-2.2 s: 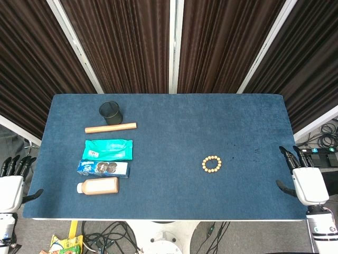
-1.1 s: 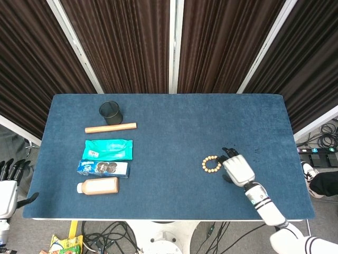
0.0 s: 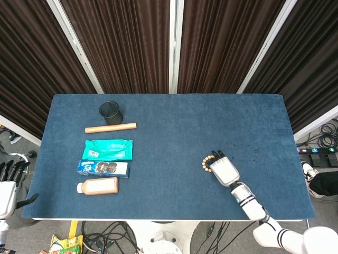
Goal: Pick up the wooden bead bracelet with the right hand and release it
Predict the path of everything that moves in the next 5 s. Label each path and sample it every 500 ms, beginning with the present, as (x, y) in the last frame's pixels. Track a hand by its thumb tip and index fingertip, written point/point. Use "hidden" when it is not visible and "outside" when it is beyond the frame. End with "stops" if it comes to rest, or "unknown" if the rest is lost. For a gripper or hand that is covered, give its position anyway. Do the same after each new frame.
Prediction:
wooden bead bracelet: (212, 164) (211, 161) (208, 155) (205, 154) (201, 155) (198, 155) (197, 154) (195, 153) stops
left robot hand: (39, 194)/(30, 162) (40, 194)/(32, 162) (42, 193)/(35, 161) (44, 193)/(38, 161) (45, 192)/(40, 162) stops
right robot hand: (212, 169)/(206, 162) (213, 166)/(210, 160) (214, 158)/(213, 153) (208, 161)/(206, 155) (206, 163)/(202, 156) (204, 157)/(198, 157) (202, 153)/(195, 157) (199, 152)/(192, 157) (197, 151)/(190, 156) (198, 153)/(189, 155) (199, 155)/(190, 156)

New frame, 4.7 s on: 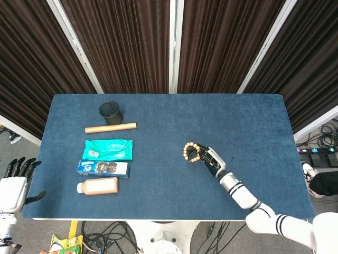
wooden bead bracelet: (192, 152) (193, 152) (193, 154) (194, 155) (196, 154) (198, 154) (198, 155) (198, 156) (198, 157) (197, 153) (197, 151)
right robot hand: (199, 154)/(189, 155) (200, 156)/(190, 156) (199, 153)/(188, 156) (199, 151)/(188, 157) (200, 150)/(189, 157) (201, 149)/(190, 156) (202, 149)/(191, 156) (200, 149)/(192, 157) (198, 148)/(196, 157) (199, 148)/(192, 155) (200, 148)/(190, 154)

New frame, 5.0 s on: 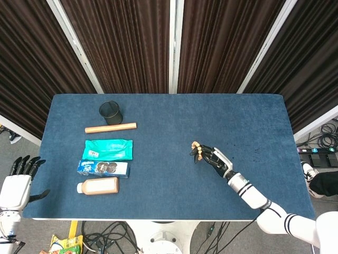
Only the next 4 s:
wooden bead bracelet: (197, 151) (199, 152) (200, 152) (199, 152) (199, 152) (201, 152) (205, 147) (205, 147) (196, 150)
right robot hand: (200, 148)/(190, 154) (202, 152)/(191, 154) (202, 152)/(192, 155) (204, 152)/(192, 154) (205, 152)/(192, 153) (205, 157)/(192, 154) (206, 152)/(197, 139) (203, 159)/(198, 142) (198, 174)/(197, 149)

